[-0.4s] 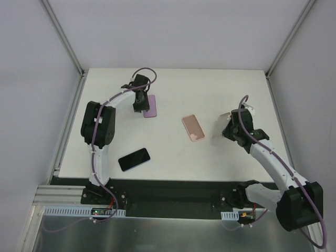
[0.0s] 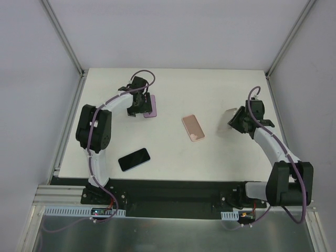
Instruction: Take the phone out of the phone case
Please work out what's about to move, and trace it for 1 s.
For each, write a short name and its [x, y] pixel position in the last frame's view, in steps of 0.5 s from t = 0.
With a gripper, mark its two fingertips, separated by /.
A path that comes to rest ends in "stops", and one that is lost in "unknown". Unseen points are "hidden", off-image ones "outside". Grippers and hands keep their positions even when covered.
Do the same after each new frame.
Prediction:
robot's left gripper: [137, 115]/[149, 113] [130, 125]/[143, 122] [126, 132]/[140, 128]
robot's right gripper: [229, 123]/[233, 126] [232, 118]/[246, 128] [240, 133]/[257, 144]

